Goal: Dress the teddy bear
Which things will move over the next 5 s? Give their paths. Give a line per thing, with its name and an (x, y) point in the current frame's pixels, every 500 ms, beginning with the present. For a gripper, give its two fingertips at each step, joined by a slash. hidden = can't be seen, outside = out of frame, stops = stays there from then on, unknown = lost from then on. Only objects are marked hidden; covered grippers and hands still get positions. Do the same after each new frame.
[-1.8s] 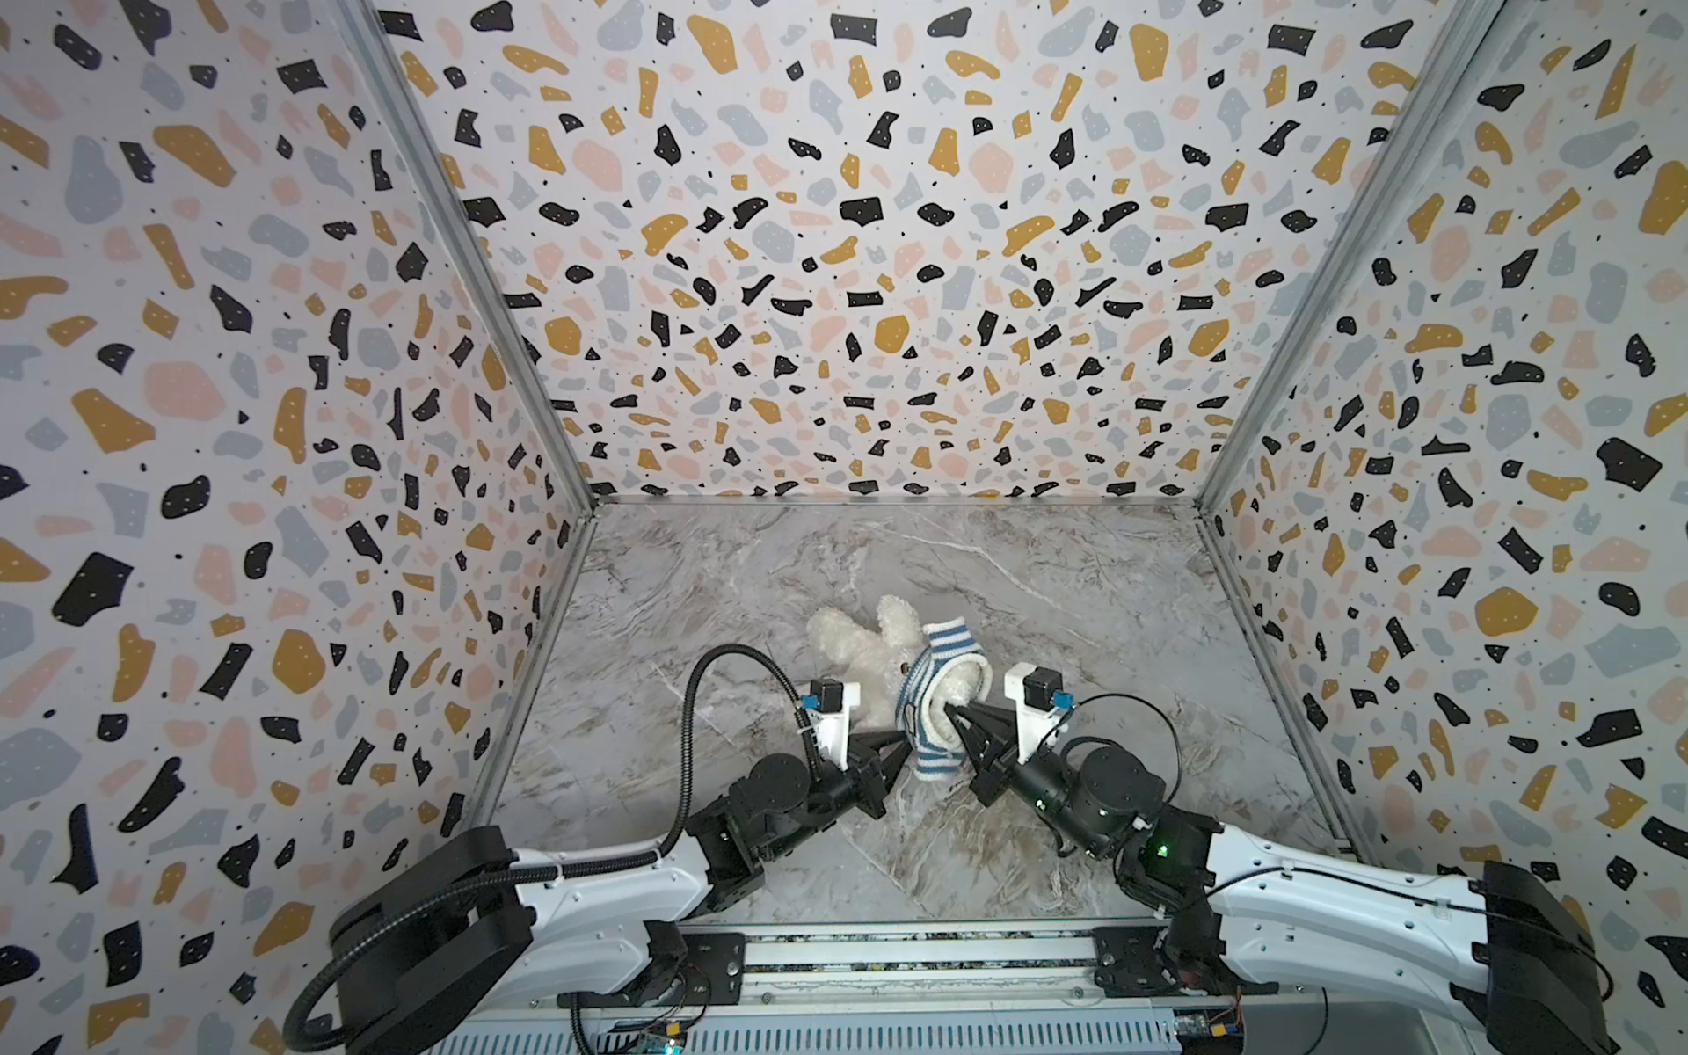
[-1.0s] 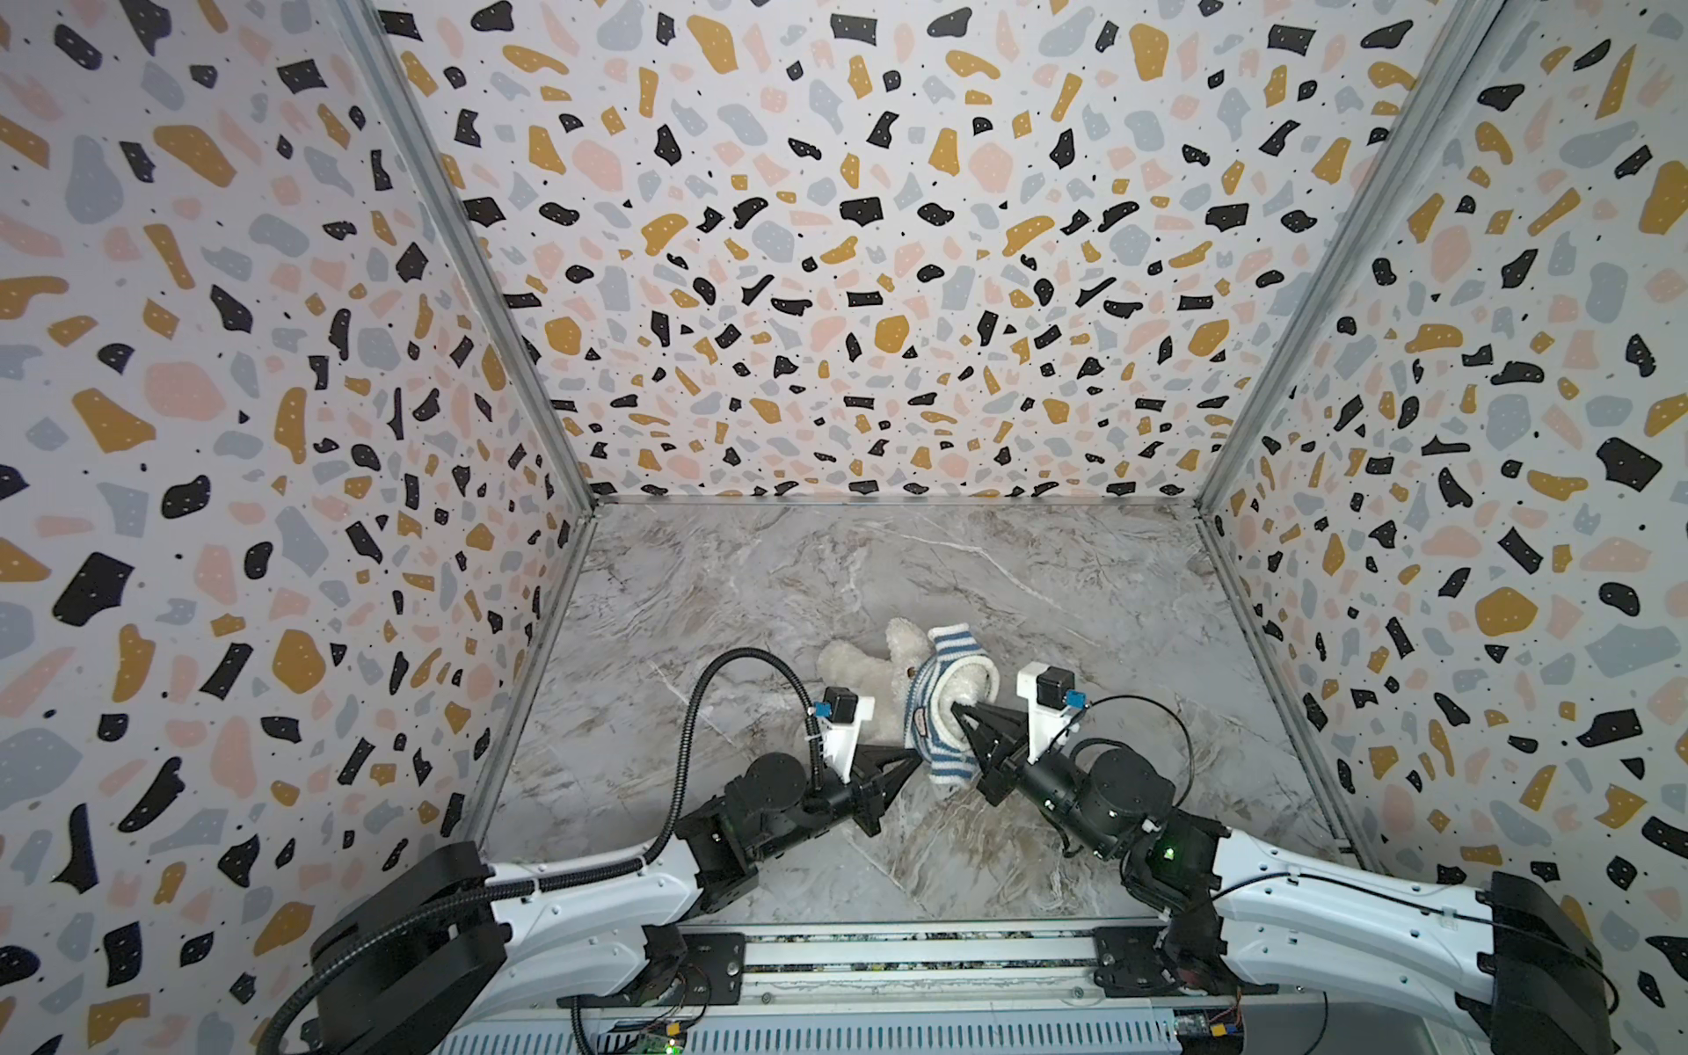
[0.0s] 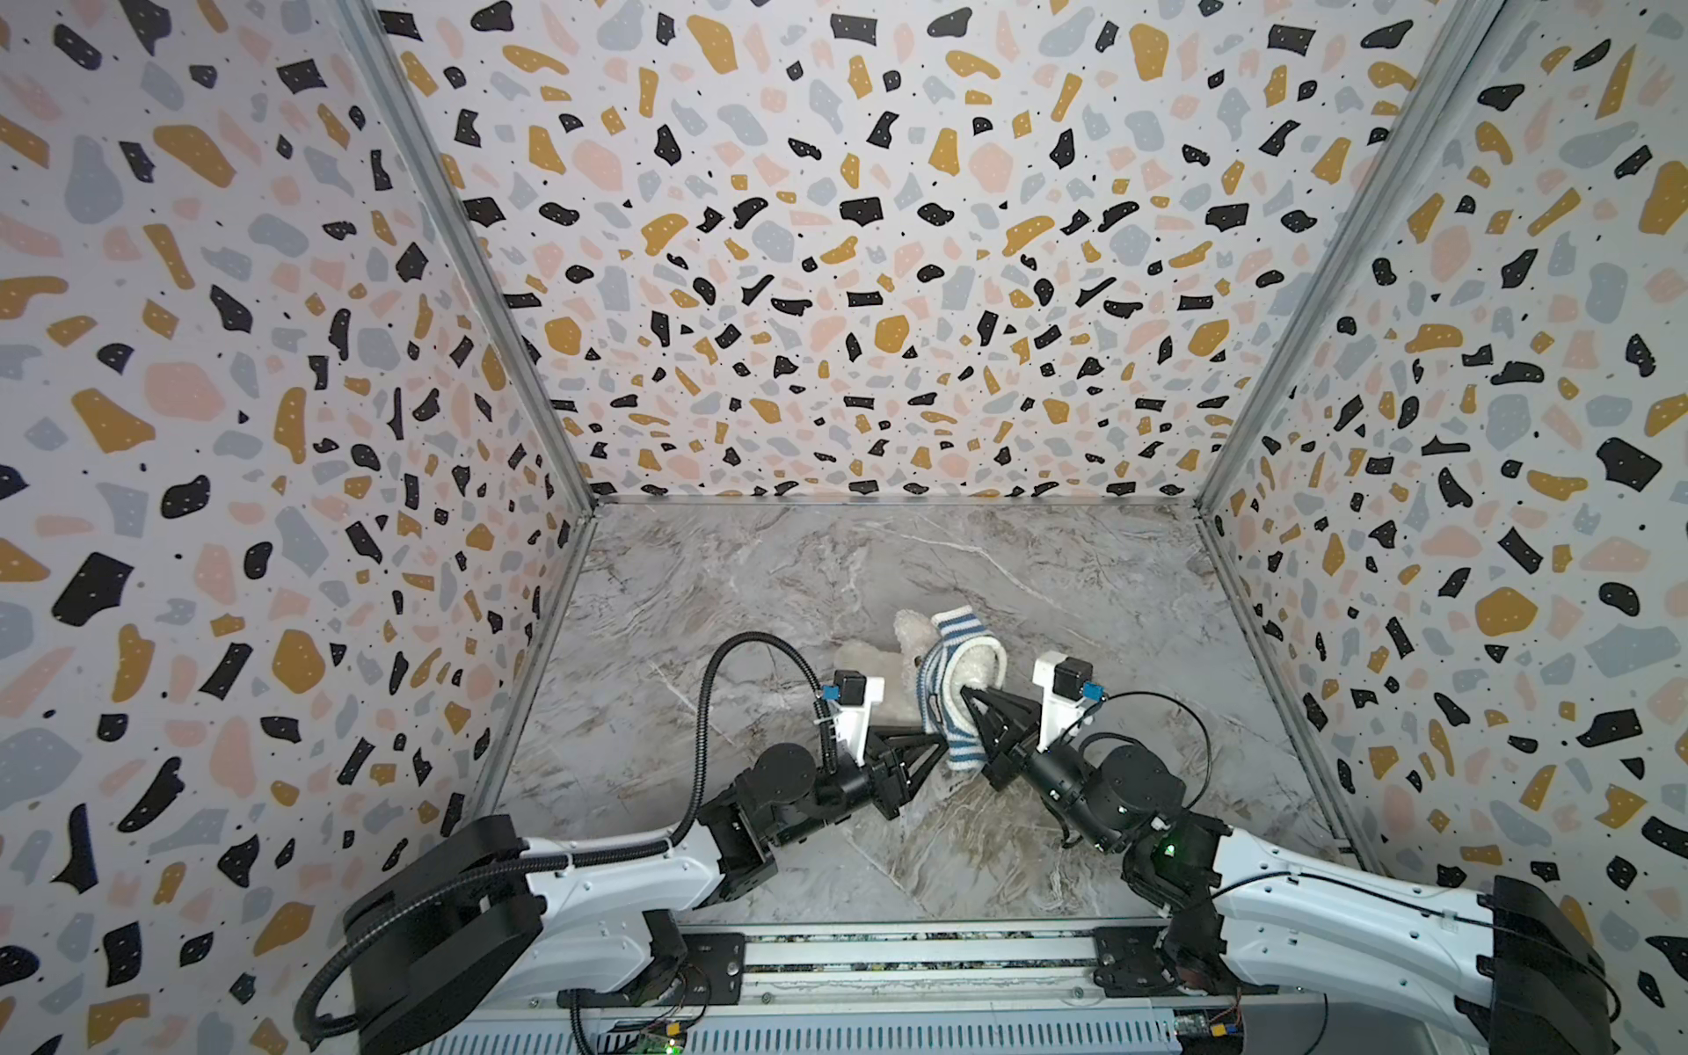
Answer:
white teddy bear: (910, 680) (917, 679) (919, 680) (910, 682) (902, 688) (899, 697) (896, 706) (891, 712) (883, 715) (876, 720) (869, 722)
blue and white striped sweater: (957, 686) (959, 691) (961, 696) (952, 694) (937, 687) (928, 694) (920, 699) (920, 699) (918, 699) (905, 702) (894, 699)
left gripper: (939, 736)/(947, 746) (945, 743)/(952, 754) (929, 739)/(937, 747) (897, 727)/(903, 735) (880, 715)/(888, 723) (886, 730)/(897, 741) (894, 738)/(906, 751) (905, 725)/(913, 736) (878, 696)/(886, 707) (860, 688)/(868, 696) (851, 682)/(859, 690)
right gripper: (960, 691)/(971, 686) (960, 702)/(971, 697) (960, 705)/(971, 699) (959, 704)/(970, 698) (955, 692)/(966, 683) (945, 694)/(957, 685) (936, 696)/(949, 686) (936, 696)/(949, 686) (936, 696)/(949, 686) (923, 709)/(936, 694) (917, 712)/(930, 696)

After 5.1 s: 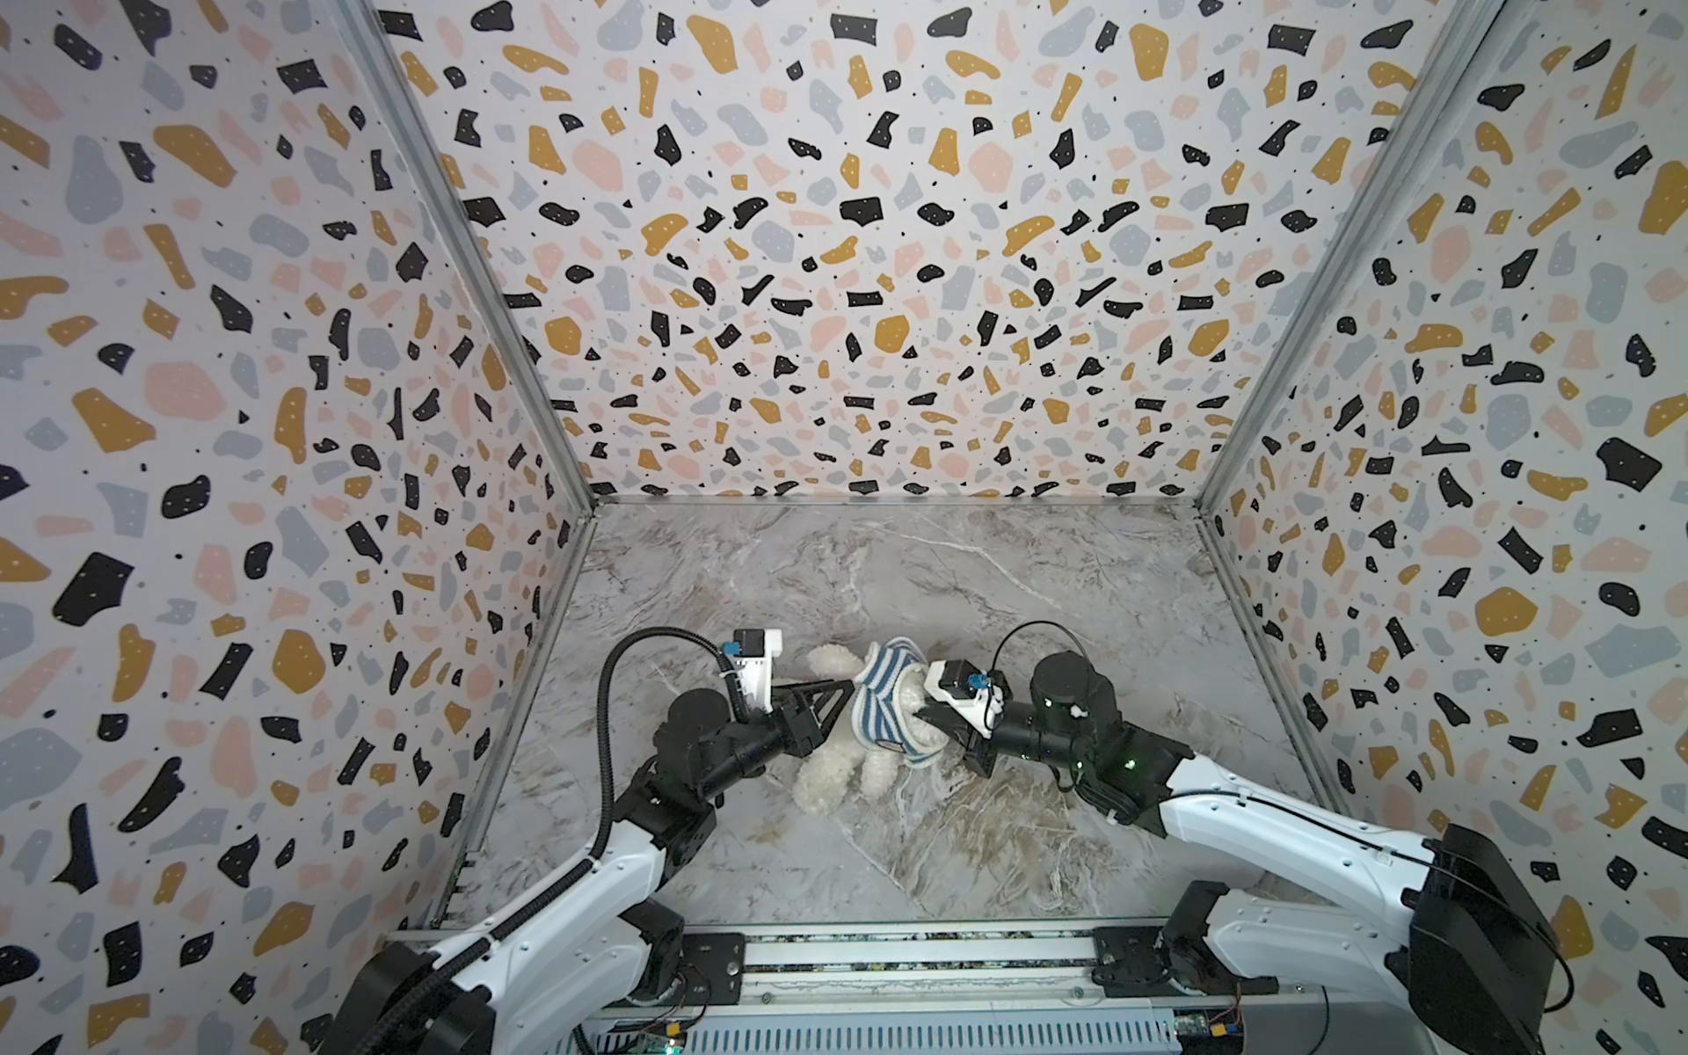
white teddy bear: (868, 723) (865, 725) (862, 736) (860, 738) (860, 738) (860, 740) (861, 744) (862, 750) (862, 754) (865, 762) (871, 773)
blue and white striped sweater: (891, 699) (891, 707) (891, 715) (894, 719) (894, 720) (894, 723) (893, 731) (892, 737) (888, 741) (886, 747) (884, 755)
left gripper: (849, 680)/(857, 688) (849, 680)/(854, 688) (852, 683)/(857, 691) (854, 688)/(859, 695) (868, 709)/(878, 718) (865, 707)/(873, 721) (858, 703)/(862, 719) (853, 700)/(856, 711) (846, 696)/(849, 707) (836, 699)/(839, 710) (827, 707)/(830, 717)
right gripper: (915, 712)/(928, 696) (913, 720)/(926, 704) (918, 731)/(931, 715) (924, 739)/(935, 724) (926, 741)/(936, 725) (924, 746)/(933, 732) (920, 760)/(928, 746) (918, 773)/(926, 757) (912, 782)/(923, 765) (912, 793)/(923, 778) (927, 798)/(935, 787)

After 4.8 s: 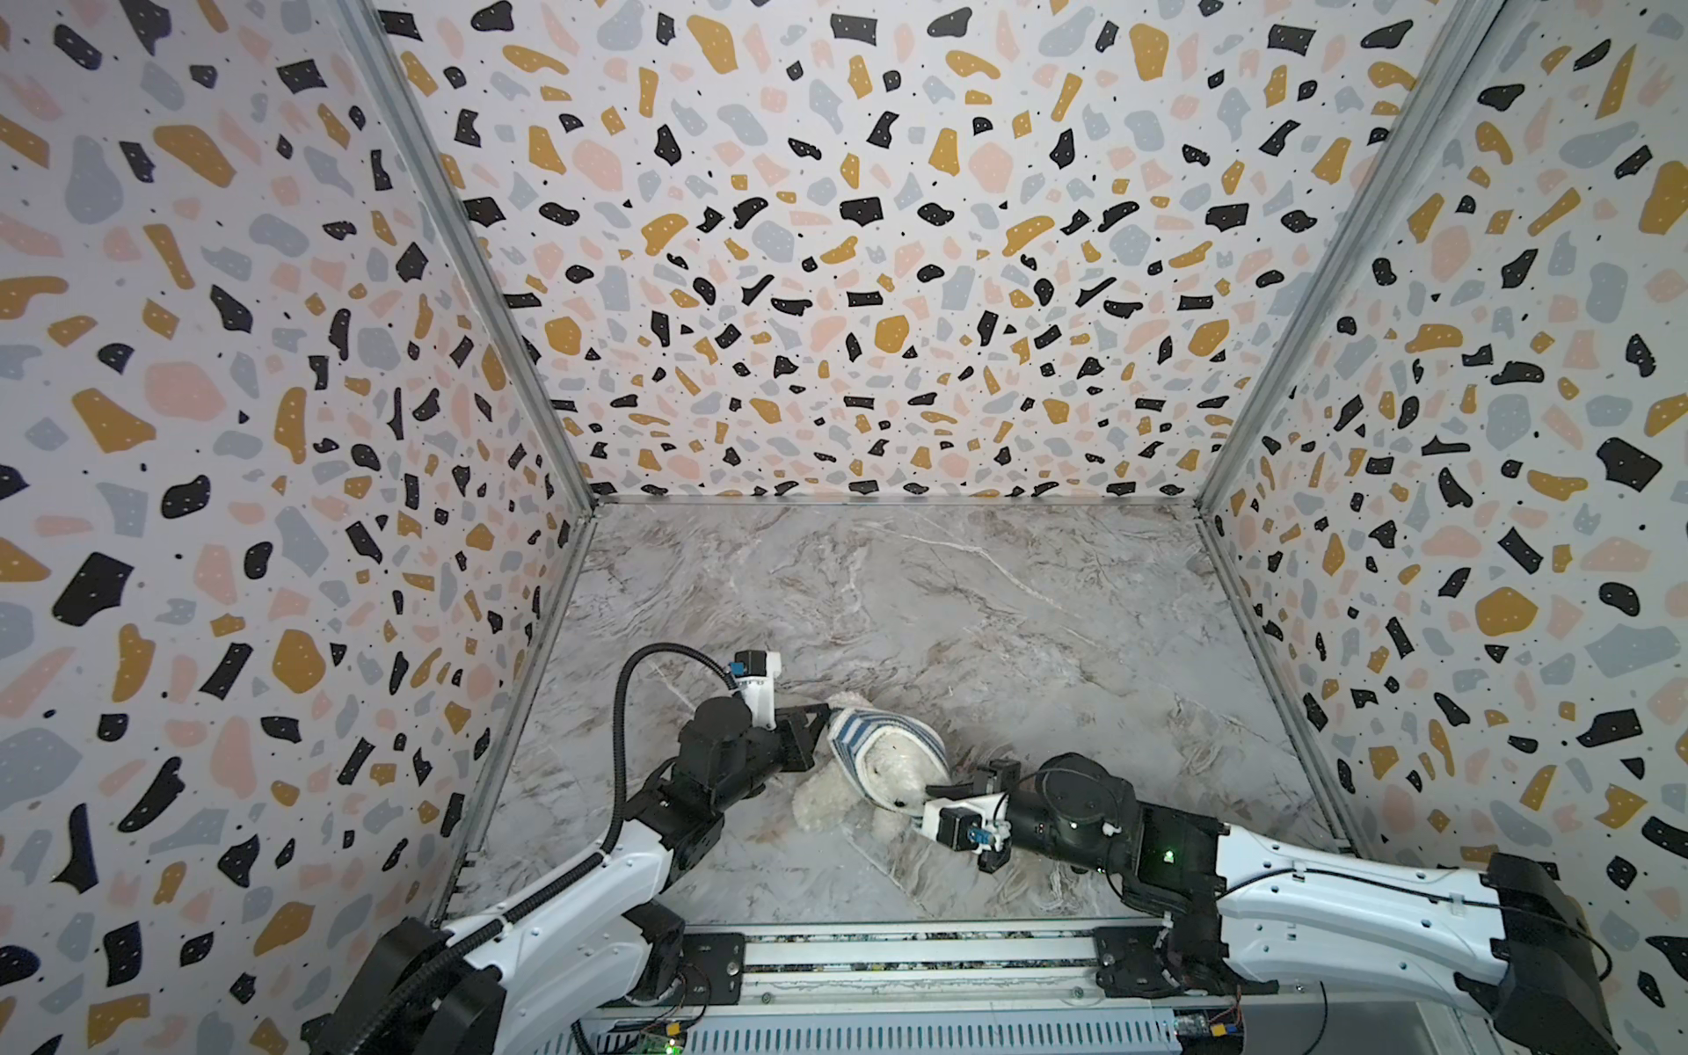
white teddy bear: (868, 770) (876, 778) (883, 786) (878, 773) (865, 738) (862, 730) (861, 725) (867, 724) (878, 720) (881, 720) (879, 704)
blue and white striped sweater: (886, 752) (880, 760) (873, 768) (870, 757) (881, 725) (879, 724) (878, 723) (877, 723) (873, 723) (885, 725) (891, 712)
left gripper: (828, 704)/(831, 715) (826, 711)/(828, 721) (823, 717)/(826, 728) (820, 725)/(826, 736) (828, 723)/(836, 736) (840, 729)/(849, 741) (846, 733)/(855, 744) (838, 733)/(845, 744) (823, 733)/(828, 744) (839, 731)/(847, 741) (844, 728)/(852, 741)
right gripper: (923, 797)/(931, 786) (934, 799)/(940, 787) (944, 802)/(949, 789) (931, 775)/(939, 760) (920, 715)/(936, 702) (912, 708)/(926, 698) (909, 704)/(923, 696) (924, 704)/(937, 696) (952, 704)/(965, 696) (943, 704)/(956, 696) (937, 697)/(953, 687)

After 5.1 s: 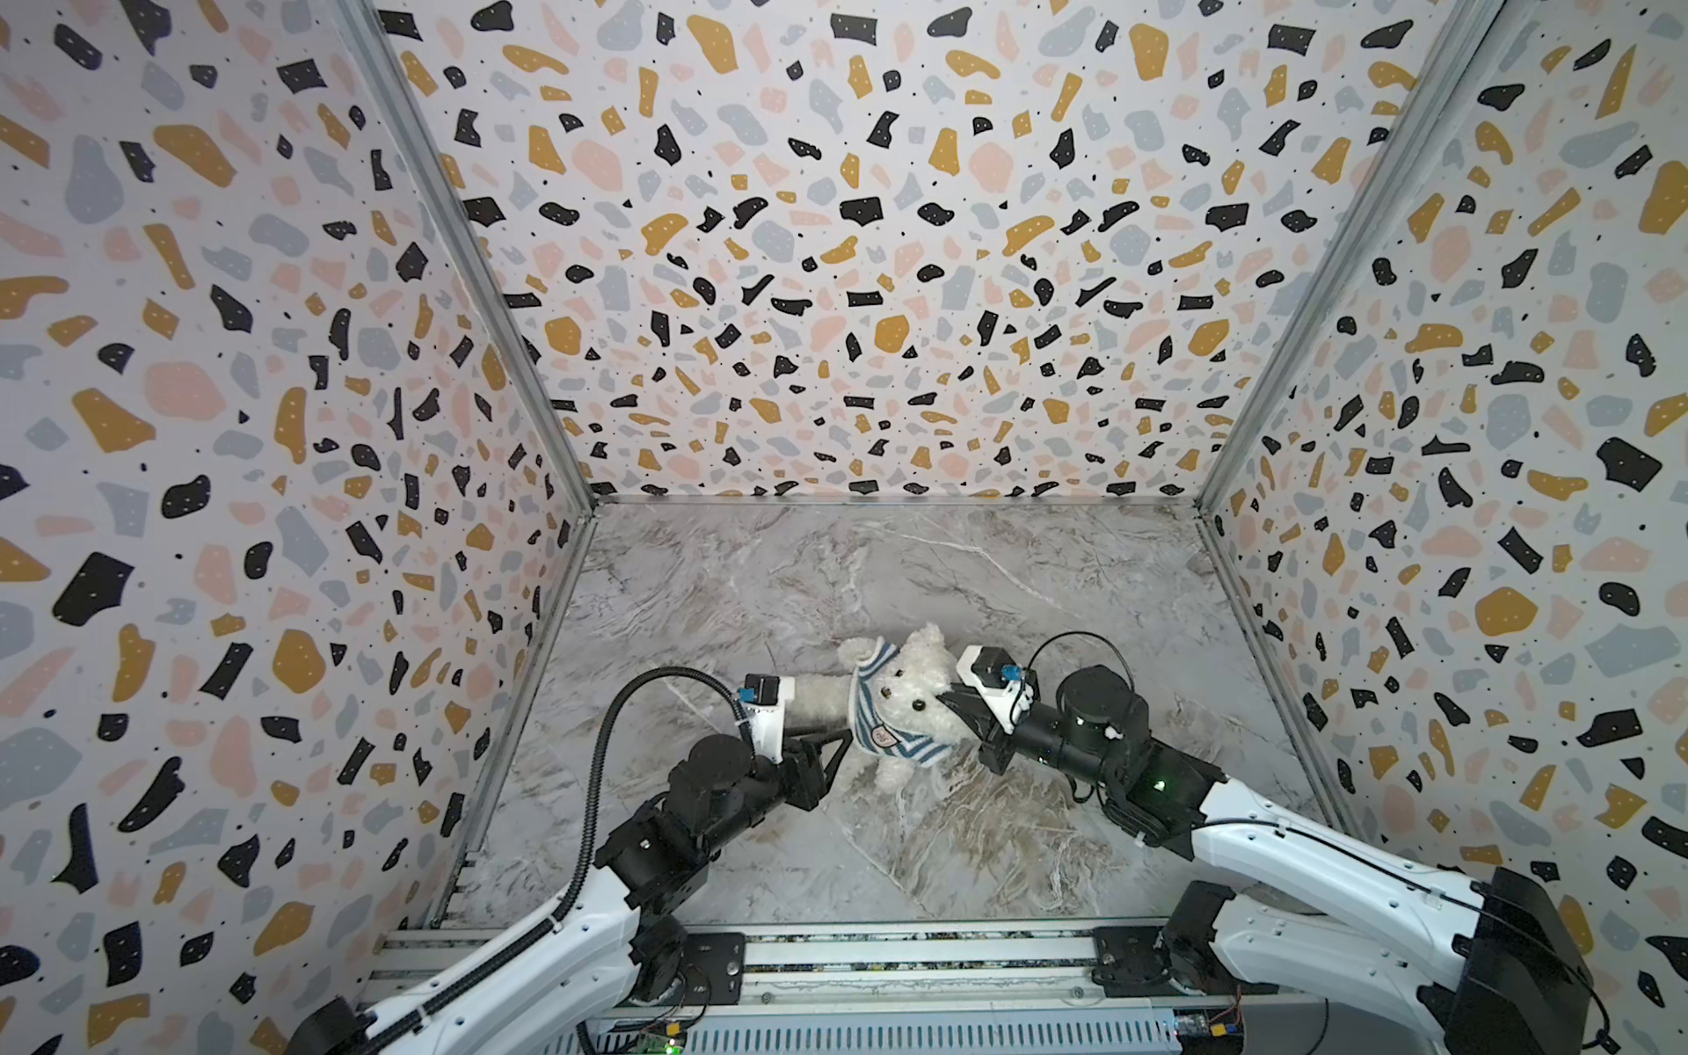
white teddy bear: (878, 702) (865, 725) (861, 737) (852, 746) (850, 742) (853, 737) (858, 724) (872, 681) (888, 651) stops
blue and white striped sweater: (891, 709) (862, 720) (847, 721) (850, 731) (839, 735) (842, 738) (856, 723) (886, 675) (914, 640) stops
left gripper: (844, 728)/(852, 741) (839, 680)/(849, 691) (821, 678)/(824, 695) (824, 711)/(827, 724) (813, 718)/(815, 731) (814, 743)/(818, 755) (836, 777)/(840, 789) (851, 772)/(854, 785) (881, 729)/(886, 742) (913, 678)/(926, 694) (942, 673)/(958, 691)
right gripper: (936, 696)/(952, 686) (934, 741)/(942, 725) (910, 768)/(919, 760) (898, 787)/(908, 779) (905, 778)/(916, 770) (932, 743)/(939, 731) (944, 740)/(956, 729) (957, 720)/(972, 714) (975, 692)/(990, 690) (996, 693)/(1014, 691) (1002, 696)/(1020, 693)

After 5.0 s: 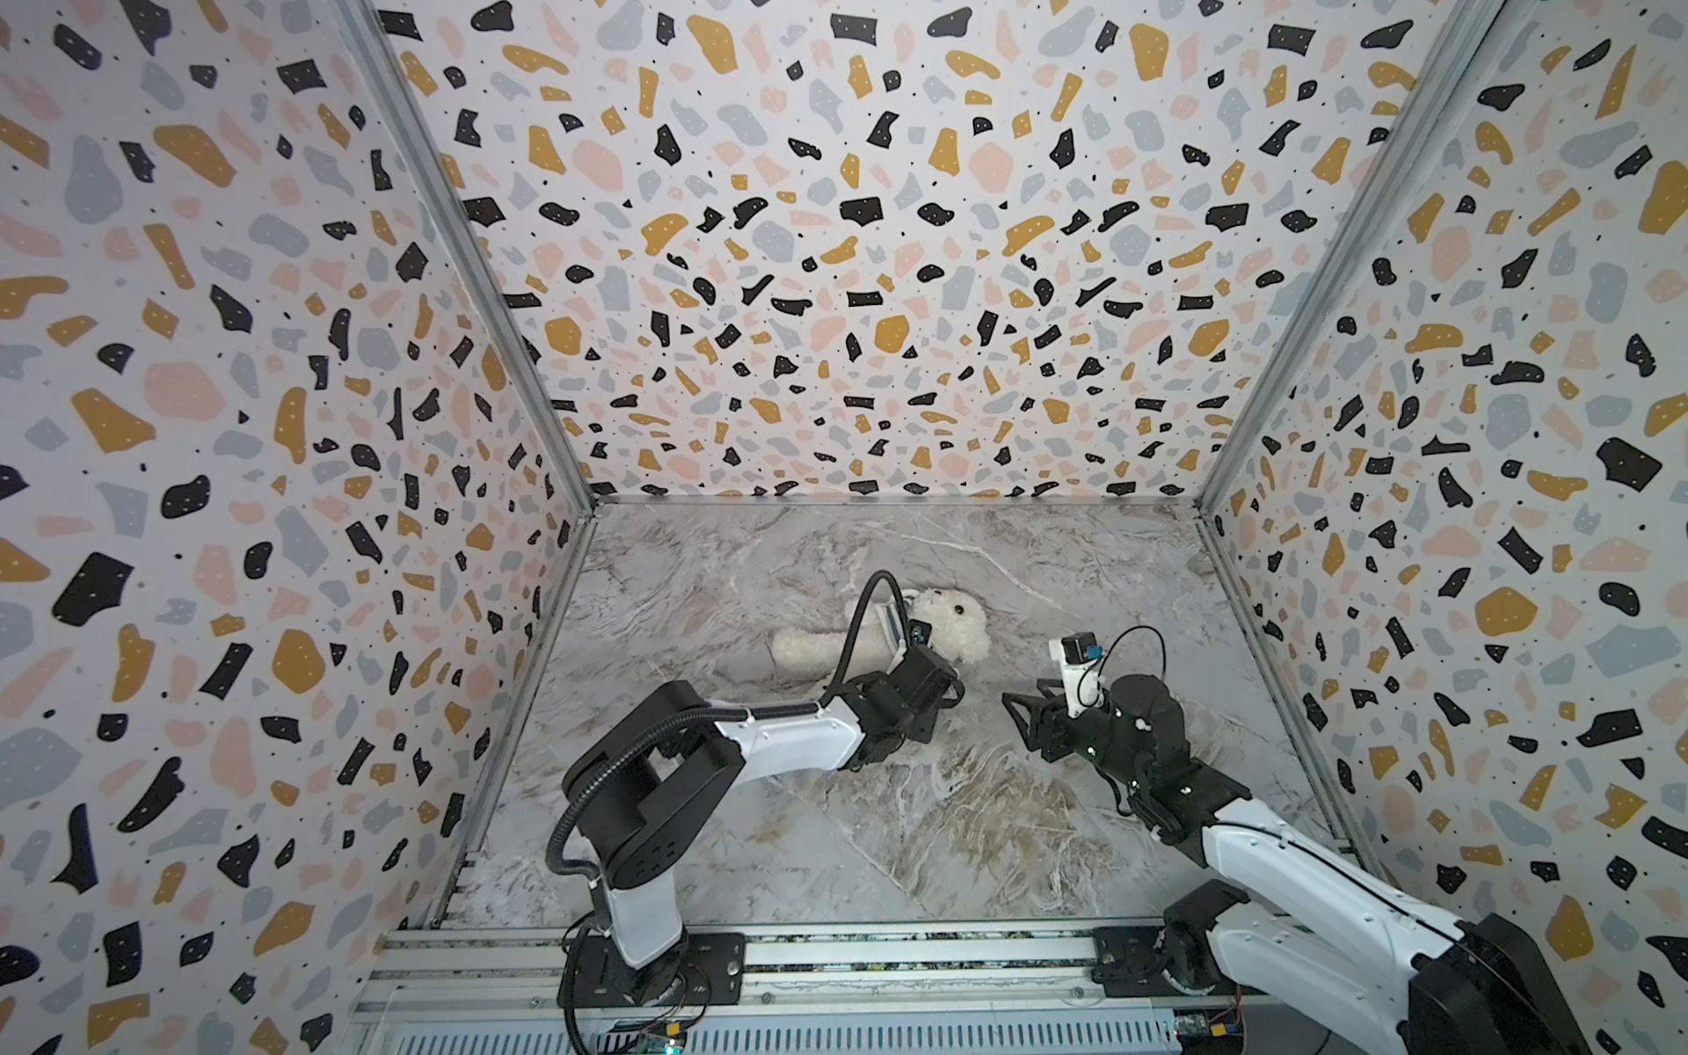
white teddy bear: (886, 646) (886, 644) (891, 670) (900, 713) (908, 756) (908, 759) (905, 753) (904, 747) (912, 737) (920, 727) (926, 724)
blue and white striped sweater: (913, 638) (913, 633) (920, 660) (934, 710) (947, 760) (947, 763) (943, 755) (939, 747) (940, 737) stops
left gripper: (944, 673)/(960, 691) (954, 663)/(969, 682) (946, 681)/(961, 699) (926, 717)/(940, 734) (906, 752)/(919, 768) (902, 757)/(915, 773) (902, 753)/(915, 768) (904, 748)/(917, 764) (917, 745)/(929, 762) (929, 742)/(940, 760) (932, 741)/(941, 760)
right gripper: (1002, 696)/(1021, 694) (1002, 702)/(1030, 692) (998, 712)/(1031, 693) (992, 724)/(1025, 696) (985, 736)/(1019, 698) (985, 738)/(1017, 707) (987, 734)/(1010, 716) (989, 729)/(1004, 721) (987, 720)/(1001, 713) stops

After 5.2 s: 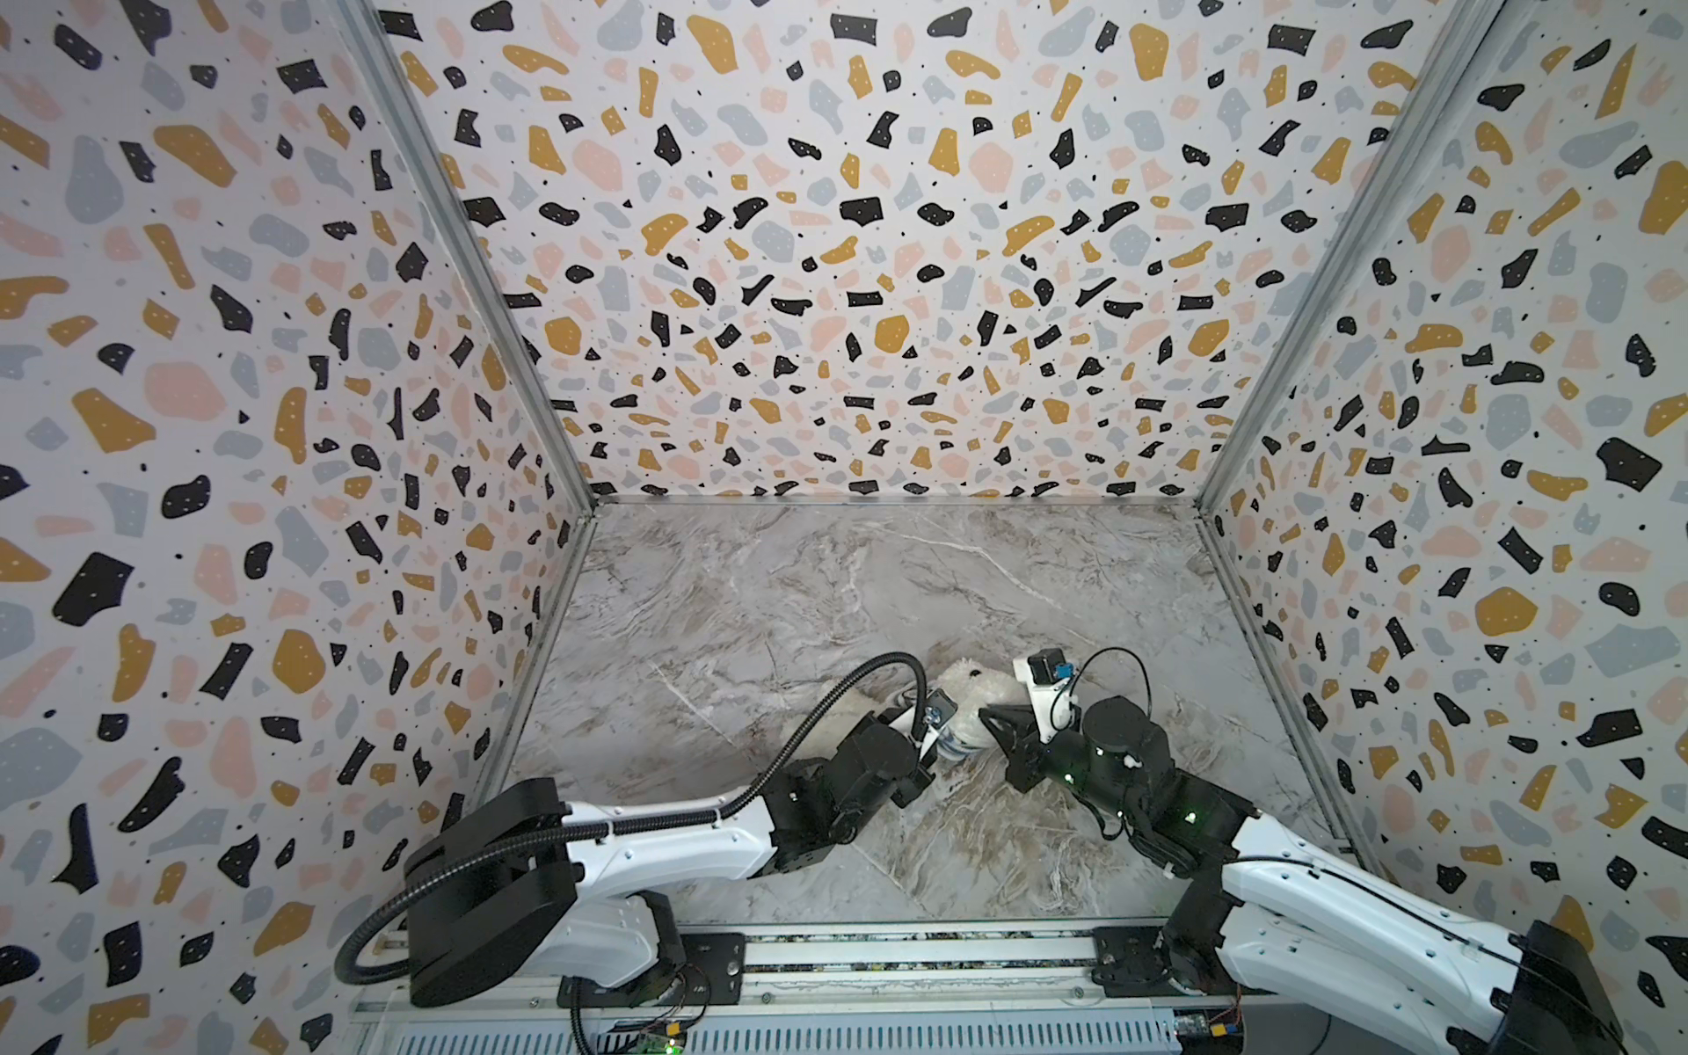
white teddy bear: (928, 725) (928, 734) (928, 743) (928, 730) (924, 725) (917, 721) (910, 717) (903, 712) (895, 712) (884, 718) (876, 723)
blue and white striped sweater: (947, 725) (948, 734) (952, 743) (961, 724) (963, 709) (949, 707) (940, 703) (931, 699) (921, 698) (909, 703) (899, 707)
left gripper: (931, 741)/(939, 760) (924, 741)/(933, 762) (919, 732)/(928, 755) (937, 692)/(940, 710) (935, 672)/(938, 691) (916, 668)/(919, 689) (905, 669)/(907, 689) (895, 671)/(897, 690) (884, 675)/(887, 692) (872, 681)/(876, 696) (862, 686)/(868, 699)
right gripper: (979, 709)/(992, 704) (977, 711)/(997, 699) (978, 714)/(1007, 693) (988, 716)/(1019, 697) (992, 702)/(1018, 691) (978, 706)/(1003, 693) (971, 705)/(996, 692) (966, 703)/(992, 690) (959, 703)/(984, 691) (949, 708)/(972, 697) (942, 712)/(963, 702)

